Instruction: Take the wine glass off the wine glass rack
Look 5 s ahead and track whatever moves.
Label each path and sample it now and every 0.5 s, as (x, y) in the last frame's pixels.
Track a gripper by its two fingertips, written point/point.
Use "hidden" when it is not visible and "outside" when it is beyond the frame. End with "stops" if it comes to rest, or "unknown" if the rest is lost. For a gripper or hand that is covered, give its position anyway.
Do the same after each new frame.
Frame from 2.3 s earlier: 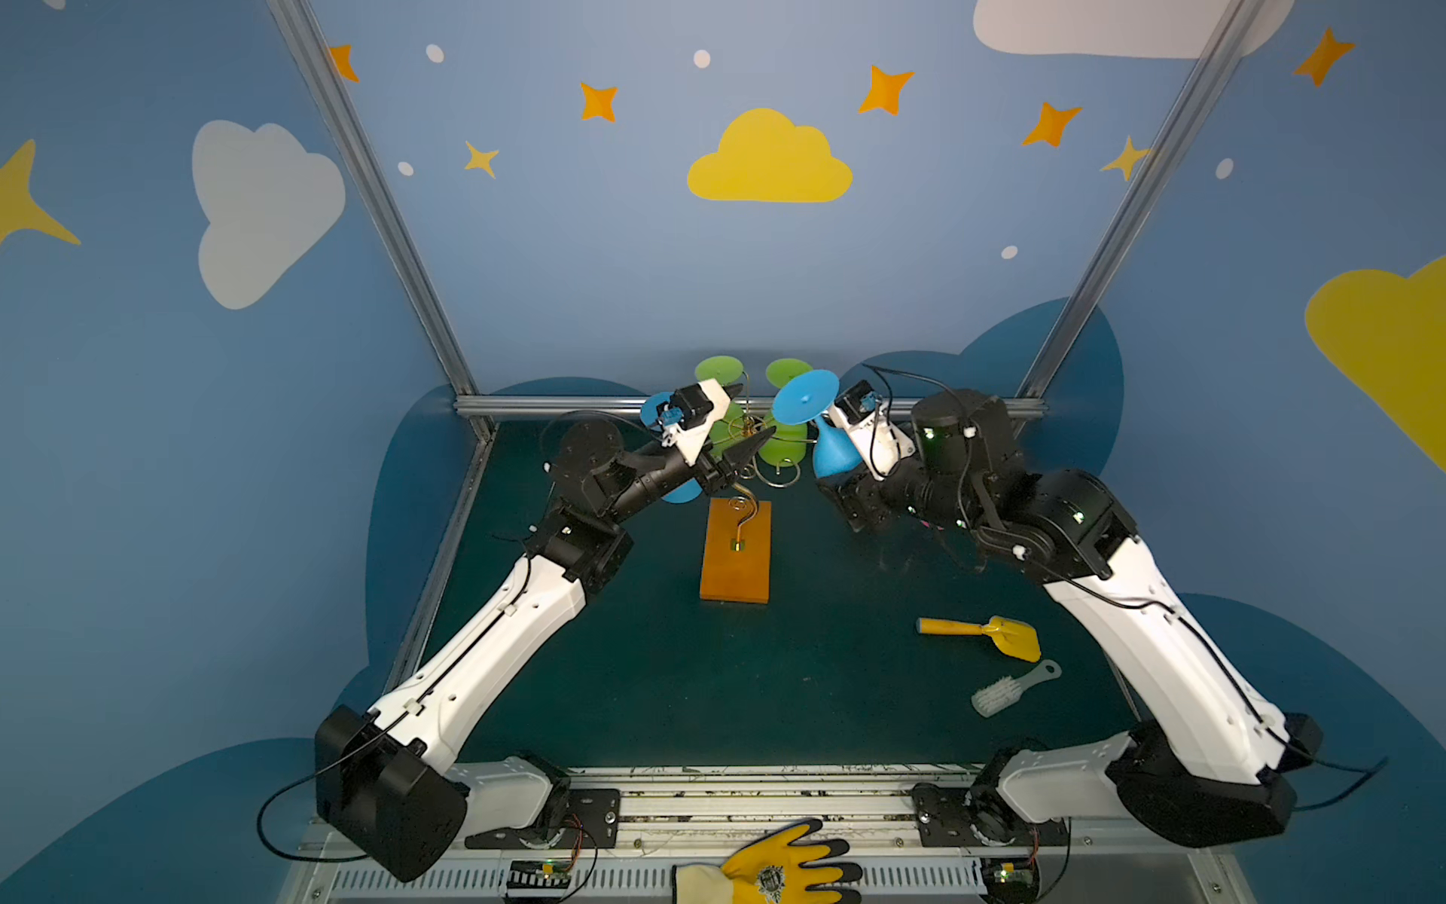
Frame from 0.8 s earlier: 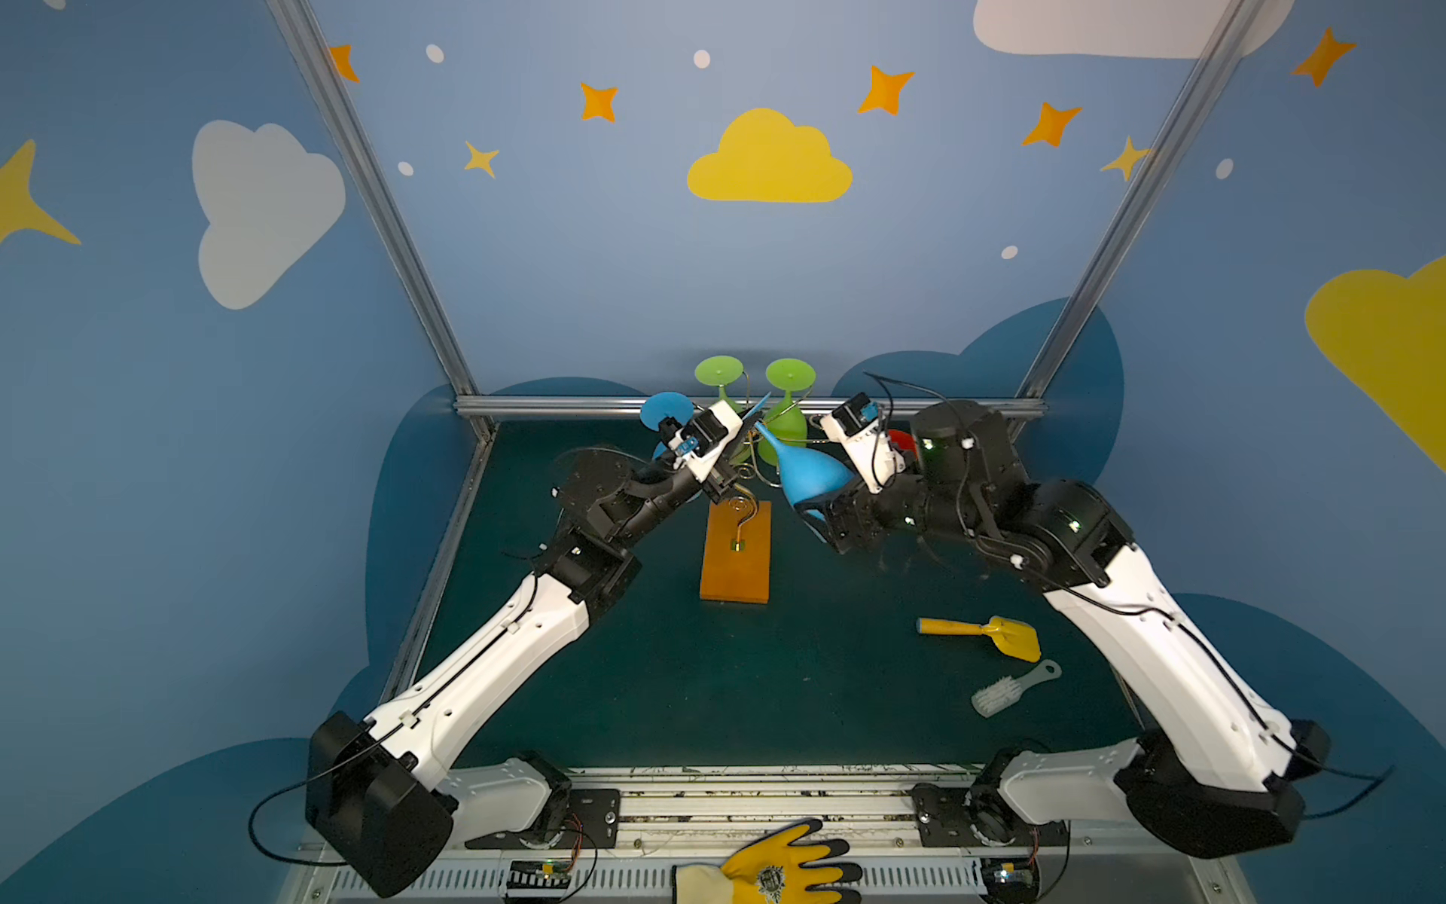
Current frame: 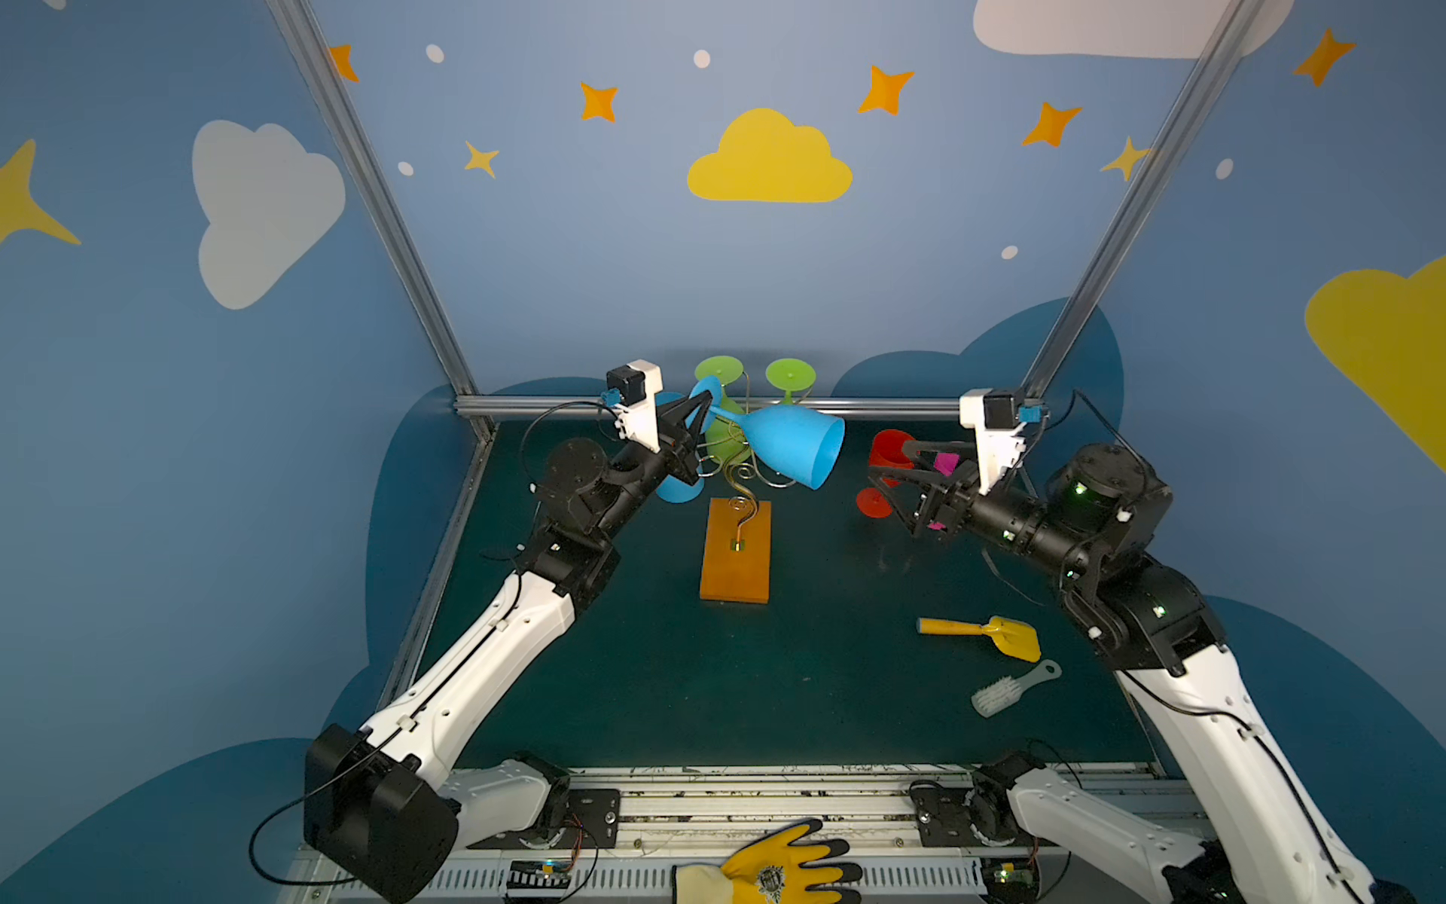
blue wine glass: (780, 436) (780, 436) (781, 434) (856, 464) (942, 504) (956, 547) (986, 537) (1007, 508) (1006, 490) (1016, 490) (1021, 490)
left gripper: (707, 395)/(712, 402) (707, 395)/(712, 402) (705, 394)/(715, 404) (650, 412)/(659, 420) (583, 437)/(590, 441) (563, 463)/(570, 468) stops
right gripper: (870, 477)/(901, 447) (835, 443)/(852, 430) (827, 435)/(835, 429) (901, 469)/(905, 463) (986, 515)/(986, 506) (985, 546)/(986, 537) (1003, 533)/(1005, 524) (1019, 499)/(1021, 491) (1017, 472)/(1023, 465) (1022, 470)/(1035, 459) (1033, 466)/(1051, 451)

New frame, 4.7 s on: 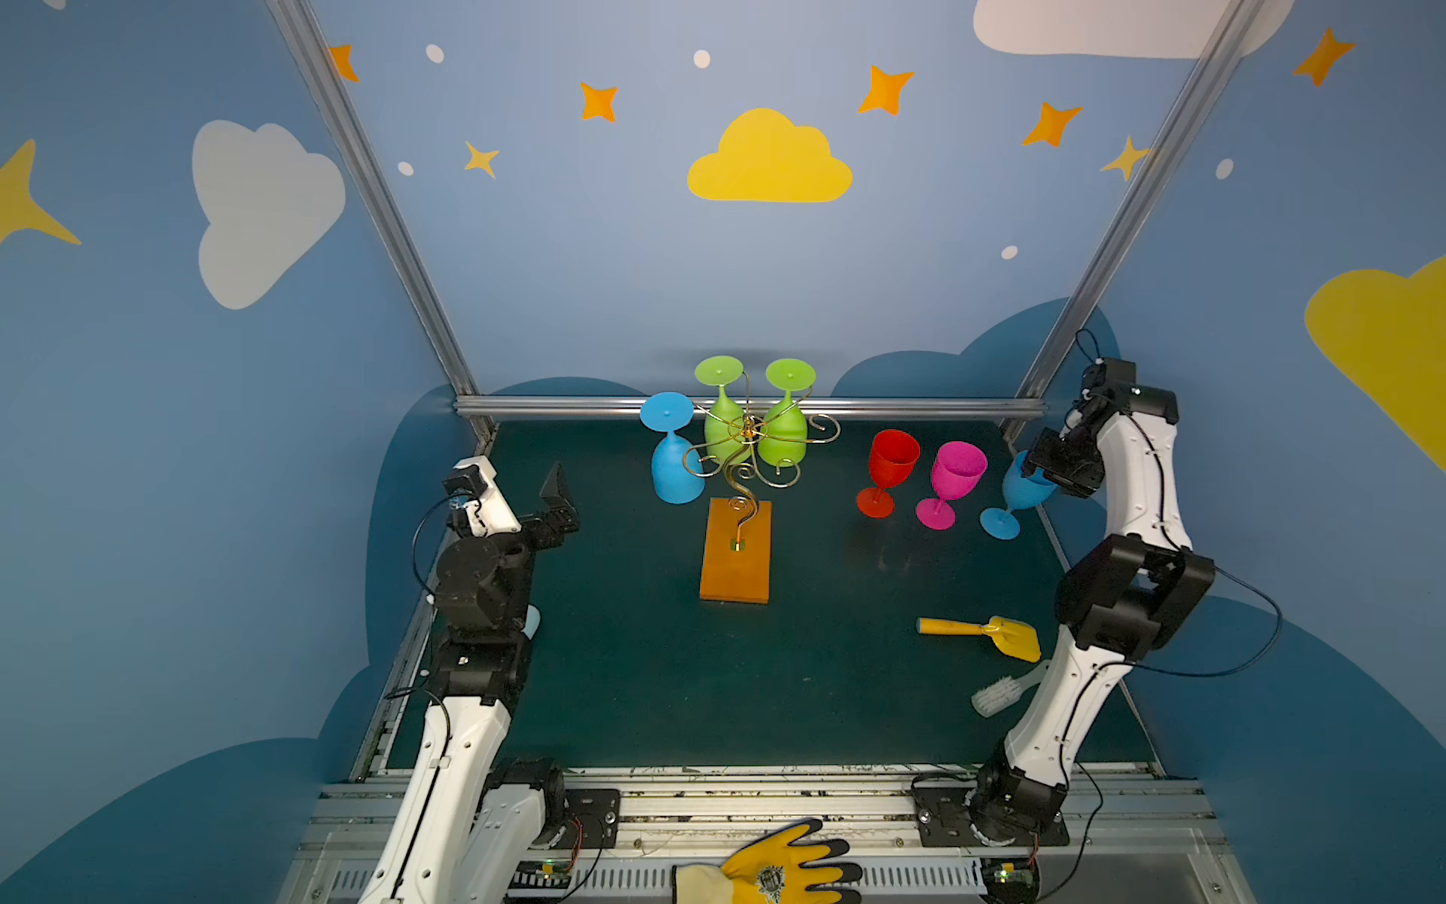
blue wine glass: (673, 452) (673, 452) (673, 452) (673, 452) (673, 452) (673, 452) (672, 452) (666, 432) (670, 425) (678, 422) (685, 419)
left gripper: (554, 463)/(560, 468) (554, 463)/(560, 468) (577, 446)/(583, 455) (615, 420)/(617, 436) (642, 407)/(642, 425) (659, 405)/(657, 421) (664, 410)/(662, 419) (662, 411)/(660, 418) (667, 409)/(665, 416) (674, 406)/(672, 413) (681, 403)/(679, 410)
right gripper: (1023, 468)/(1042, 457) (1039, 466)/(1057, 447) (977, 506)/(994, 471) (921, 550)/(923, 519) (895, 554)/(895, 524) stops

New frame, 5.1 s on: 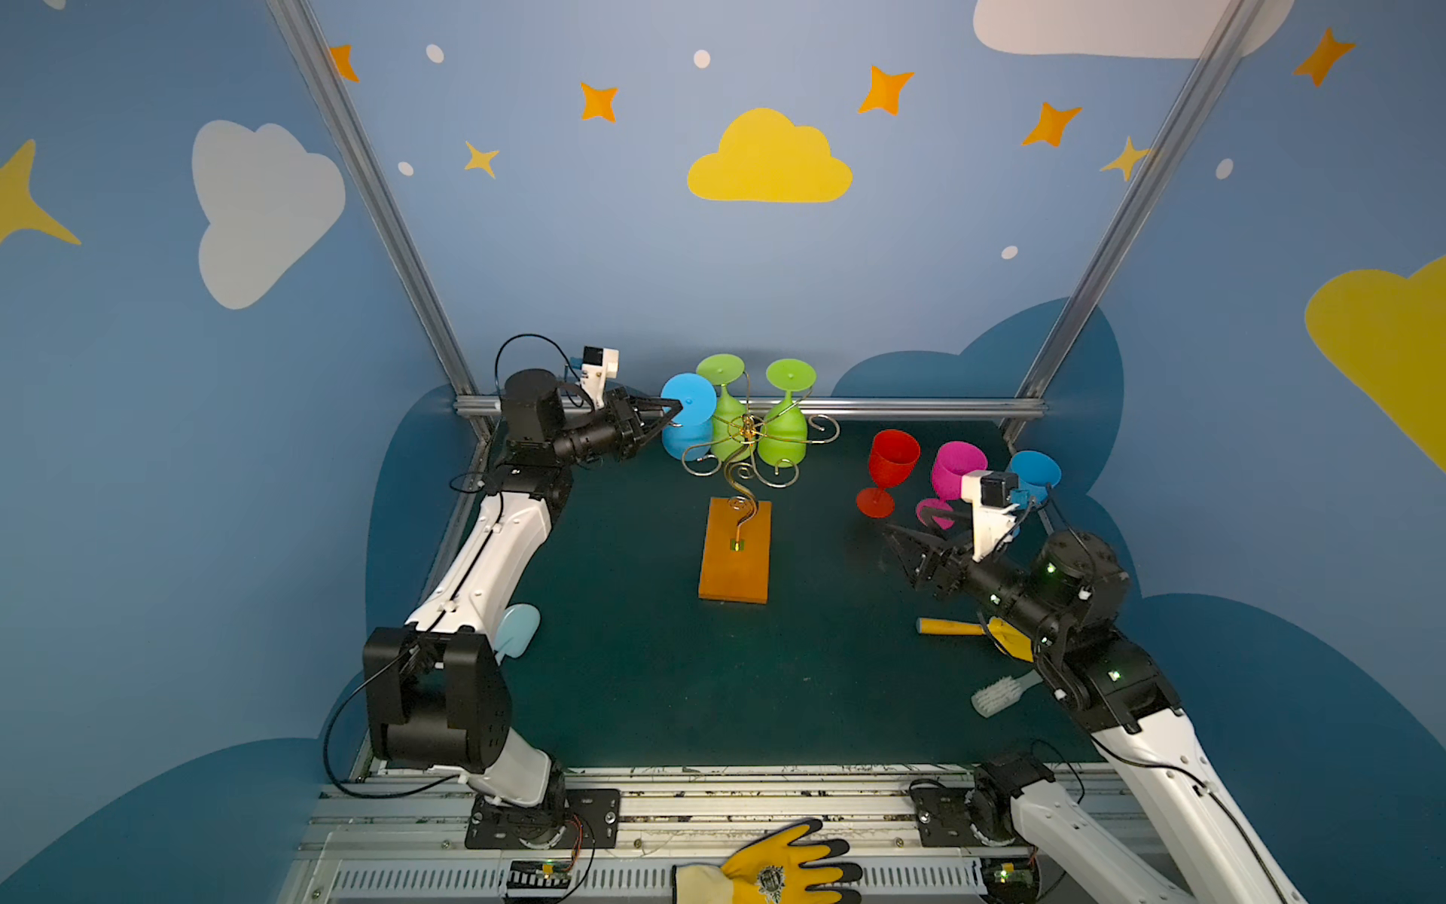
blue wine glass: (687, 418) (682, 438) (653, 445) (565, 409) (621, 366) (739, 409) (791, 434) (798, 438) (800, 438) (811, 436) (852, 443)
left gripper: (682, 402)/(680, 409) (676, 423)/(673, 429) (648, 432)/(646, 438) (551, 400)/(551, 407) (601, 366)/(601, 373) (709, 405)/(709, 411) (761, 420)/(761, 427) (771, 427)/(771, 433) (773, 423)/(773, 429) stops
right gripper: (886, 551)/(886, 524) (886, 551)/(886, 524) (886, 551)/(886, 524) (881, 545)/(886, 518) (856, 515)/(890, 479) (827, 513)/(861, 459) (793, 486)/(841, 434) (782, 474)/(832, 432) (782, 472)/(834, 438) (787, 471)/(839, 444) (820, 481)/(872, 461)

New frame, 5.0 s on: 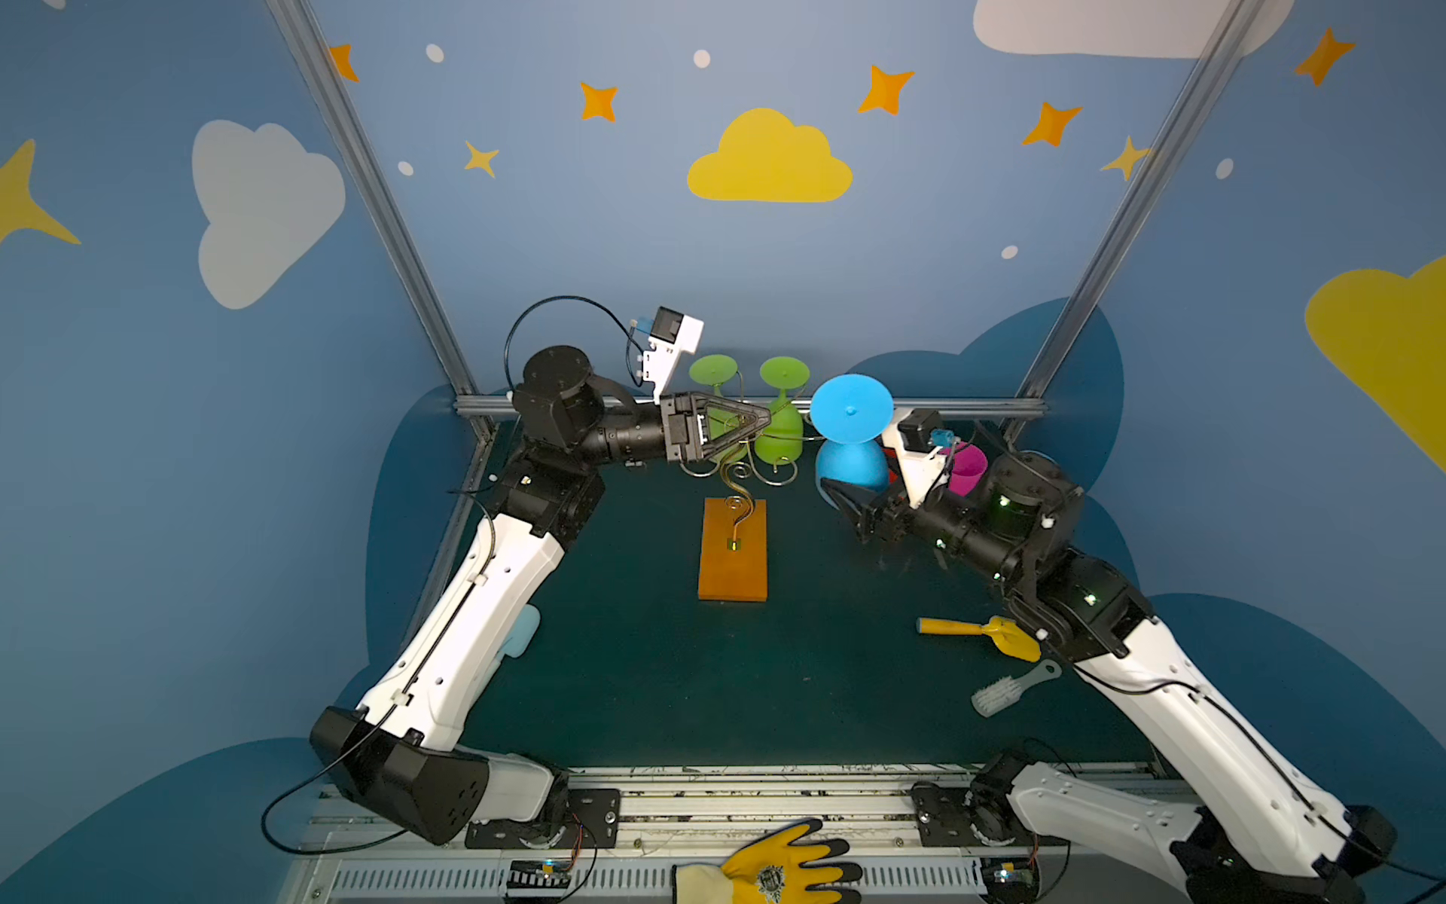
blue wine glass: (852, 443) (859, 486) (843, 497) (832, 502) (831, 499) (825, 481) (804, 446) (807, 442) (812, 443) (834, 453) (896, 485)
left gripper: (770, 411)/(770, 423) (768, 427)/(791, 466) (780, 427)/(793, 463) (794, 434)/(801, 458) (791, 439)/(796, 449) (767, 434)/(772, 441) (730, 419)/(735, 426) (727, 419)/(732, 425) (729, 423)/(742, 427) (703, 429)/(723, 432) (629, 435)/(641, 439)
right gripper: (820, 481)/(872, 461) (836, 520)/(881, 499) (822, 529)/(868, 508) (812, 533)/(859, 511) (811, 532)/(860, 510) (834, 520)/(882, 499) (885, 497)/(925, 475) (866, 473)/(892, 459) (853, 455)/(862, 445) (875, 458)/(881, 451) (940, 491)/(943, 483)

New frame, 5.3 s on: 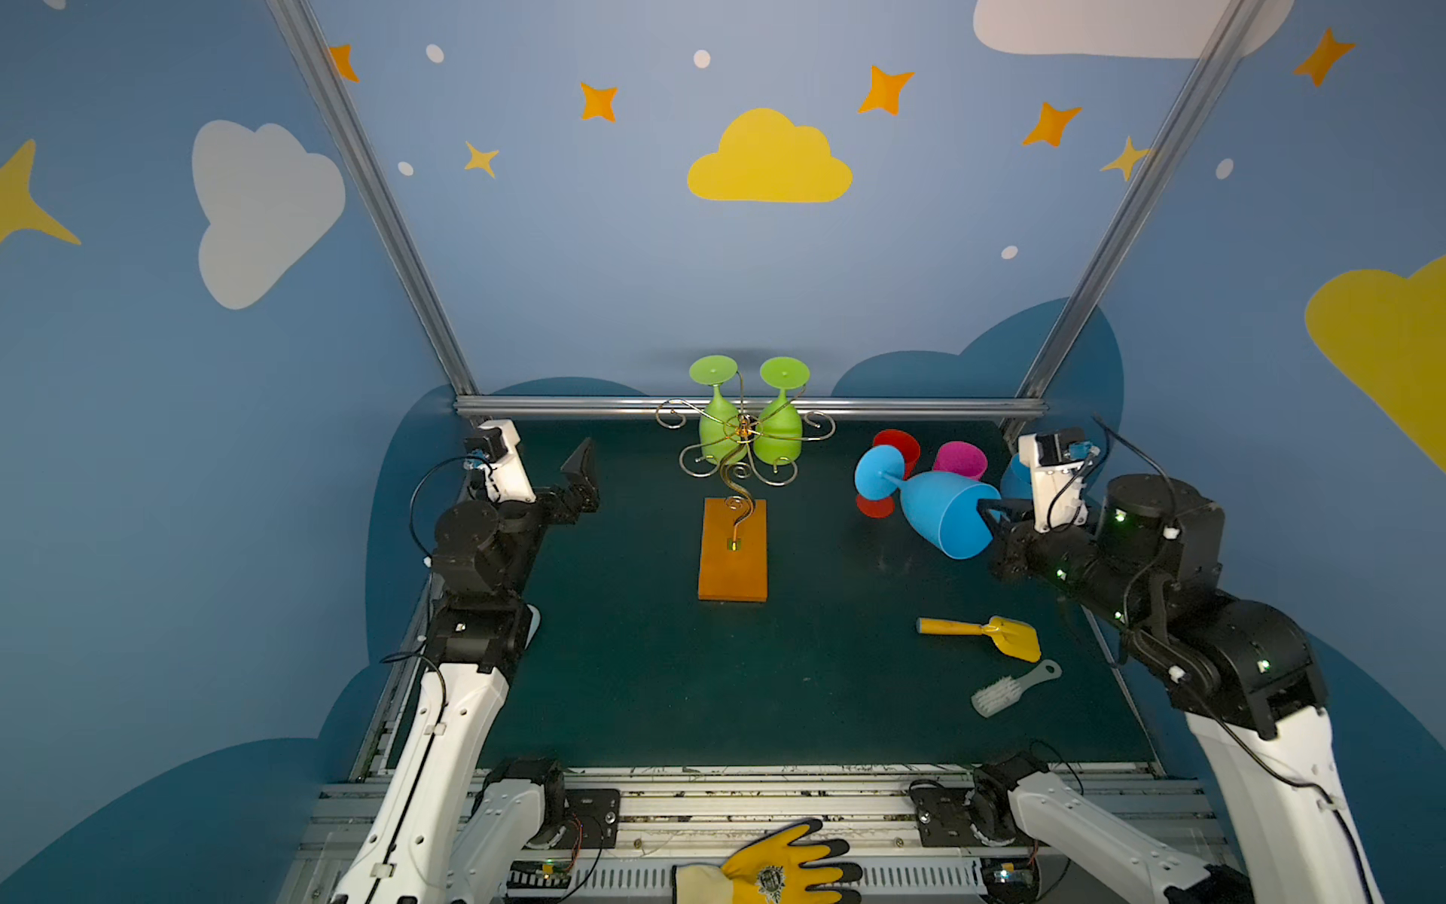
blue wine glass: (933, 504) (891, 521) (858, 515) (848, 497) (846, 489) stops
left gripper: (585, 438)/(592, 443) (572, 454)/(578, 458) (565, 459)/(572, 463) stops
right gripper: (978, 511)/(981, 502) (921, 519)/(923, 511) (877, 507)/(879, 498) (864, 484)/(867, 476) (861, 475)/(866, 464) (865, 465)/(870, 448) (865, 428)/(872, 417) (844, 391)/(849, 383) (810, 363)/(811, 356) (792, 364)/(792, 358) (793, 367)/(793, 362)

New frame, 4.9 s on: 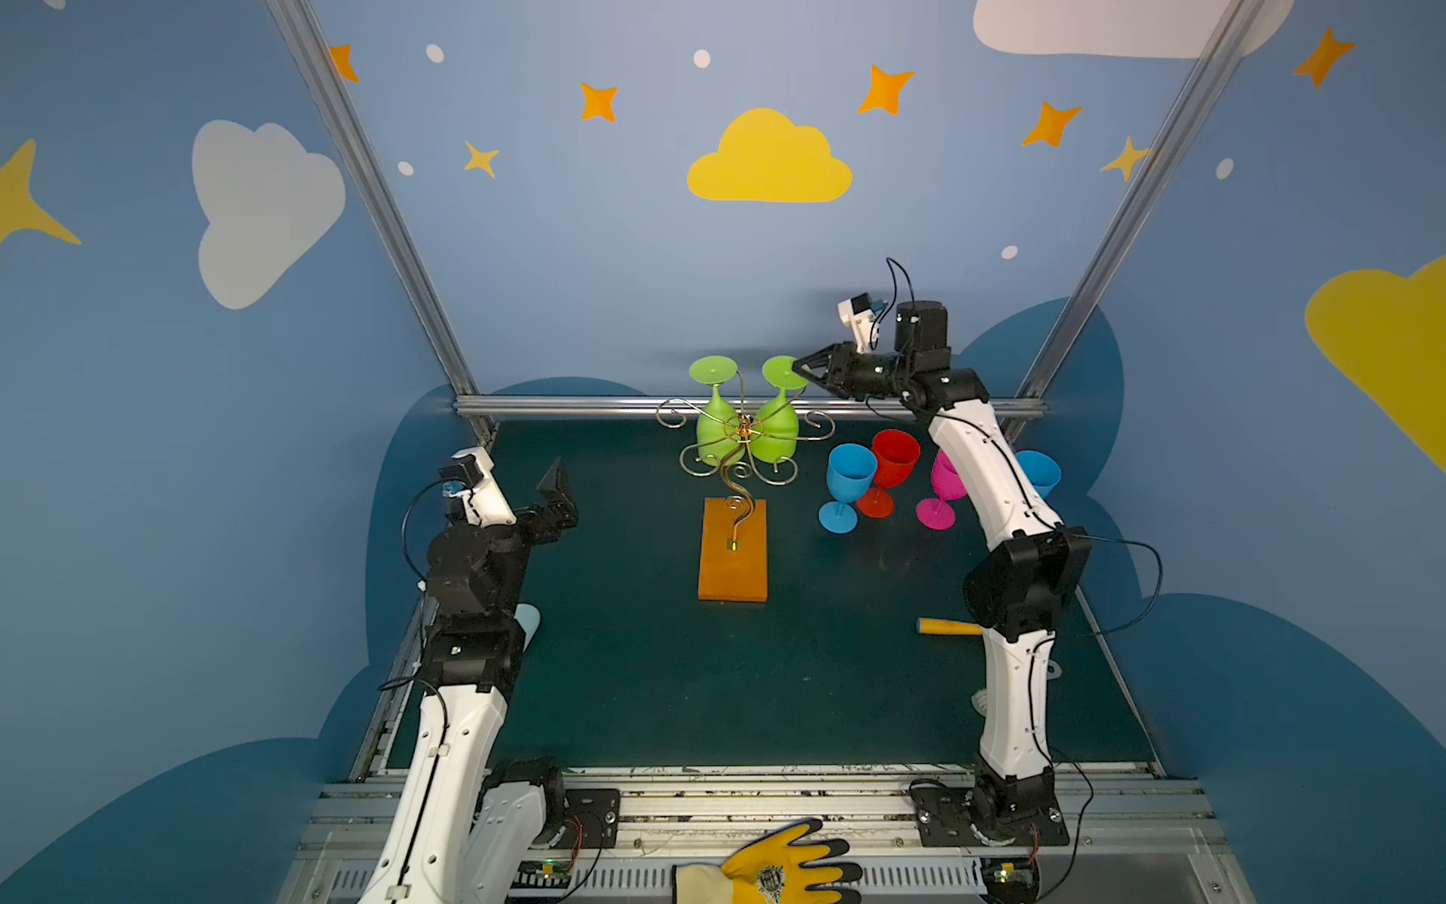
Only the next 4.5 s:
green wine glass: (777, 416) (785, 402) (788, 401) (791, 400) (787, 399) (774, 396) (762, 393) (774, 381) (804, 370) (859, 365)
right gripper: (793, 368)/(793, 364) (794, 364)/(794, 359) (797, 365)/(797, 359) (801, 366)/(801, 359) (795, 365)/(796, 358) (782, 362)/(783, 357) (769, 360)/(771, 355) (780, 349)/(781, 343) (814, 339)/(815, 332) (868, 339)/(871, 332)

